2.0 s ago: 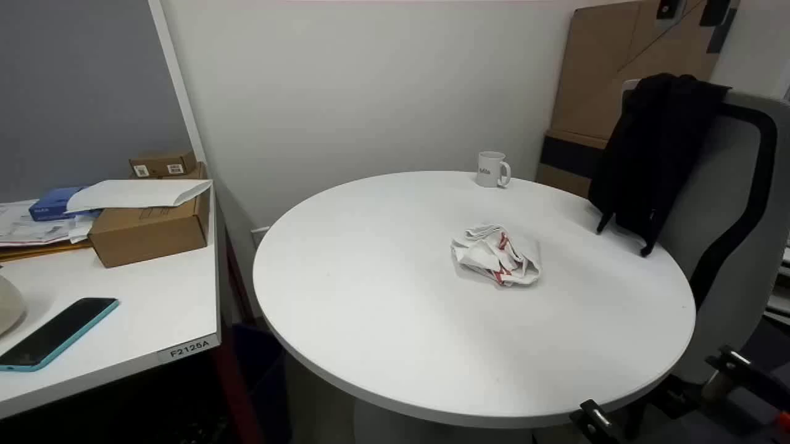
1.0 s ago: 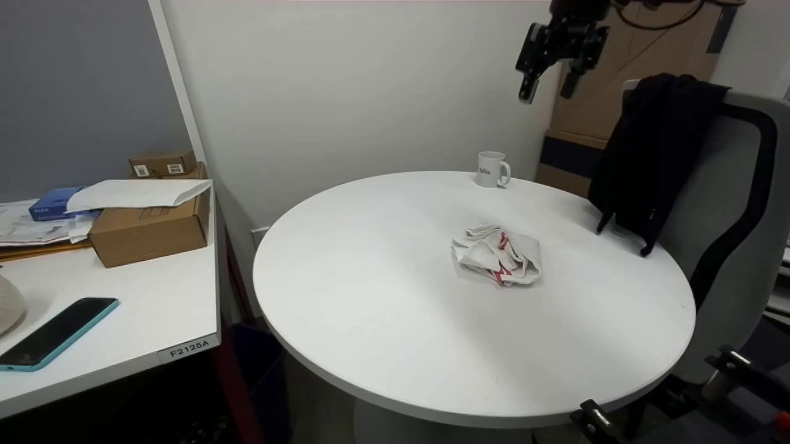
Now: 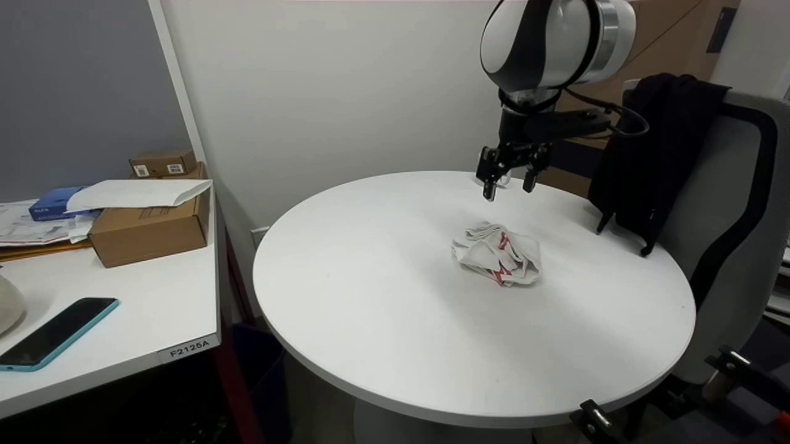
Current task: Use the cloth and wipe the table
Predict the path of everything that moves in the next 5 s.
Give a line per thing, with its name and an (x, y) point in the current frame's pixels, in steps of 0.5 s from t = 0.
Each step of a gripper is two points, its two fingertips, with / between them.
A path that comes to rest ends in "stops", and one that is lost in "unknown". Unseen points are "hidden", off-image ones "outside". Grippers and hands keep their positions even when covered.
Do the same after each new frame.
white cloth with red stripes: (497, 255) (497, 255) (497, 255) (499, 257) (521, 262) (545, 266) (571, 256) (490, 230) (429, 234) (421, 266) (482, 283)
gripper: (525, 190)/(489, 199) (547, 223)/(511, 234) (538, 241)/(503, 252) (516, 249)/(498, 256) (509, 256)/(507, 257) (557, 268)/(554, 269) (592, 244)/(589, 244) (503, 217)/(501, 217) (440, 217)/(438, 218) (422, 246)/(420, 247) (497, 285)/(496, 286)

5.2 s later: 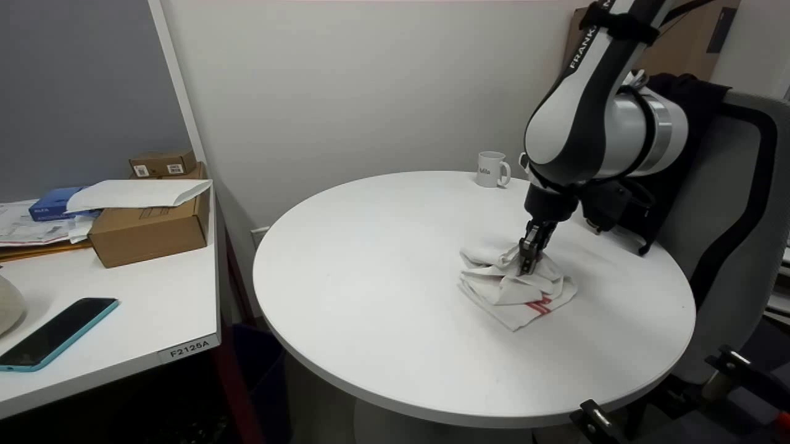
white cloth with red stripes: (516, 285) (540, 244) (488, 243) (407, 244) (409, 255) (417, 267) (425, 279) (497, 270) (543, 279) (513, 324) (471, 375)
gripper: (526, 271)/(525, 272) (550, 223)/(549, 224) (485, 237)/(484, 238) (411, 224)/(409, 225) (371, 217)/(369, 217) (389, 247)/(387, 248) (441, 269)/(439, 270) (510, 262)/(508, 263) (560, 269)/(559, 270) (548, 321)/(548, 323) (486, 351)/(486, 354)

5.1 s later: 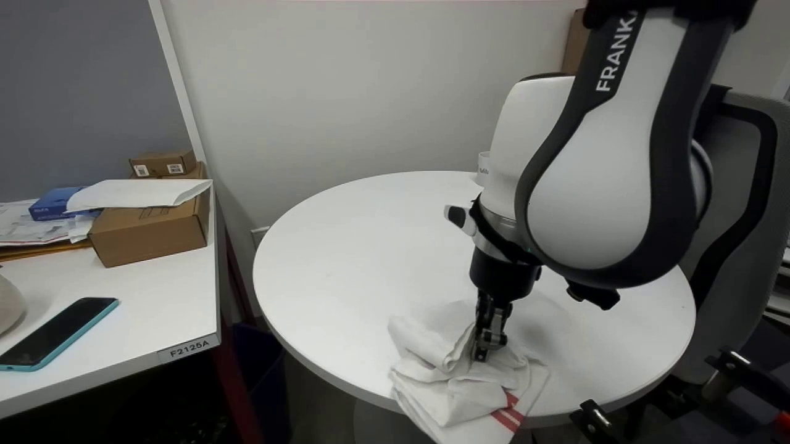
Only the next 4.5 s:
white cloth with red stripes: (465, 382) (414, 410) (356, 417) (294, 356) (312, 220) (393, 135) (475, 151) (521, 210) (534, 260) (536, 266)
gripper: (475, 355)/(475, 359) (418, 412)/(417, 417) (370, 409)/(369, 413) (281, 311)/(278, 315) (287, 147)/(284, 148) (386, 84)/(384, 84) (474, 104)/(471, 105) (526, 143)/(522, 145) (551, 163)/(529, 171) (526, 156)/(488, 161)

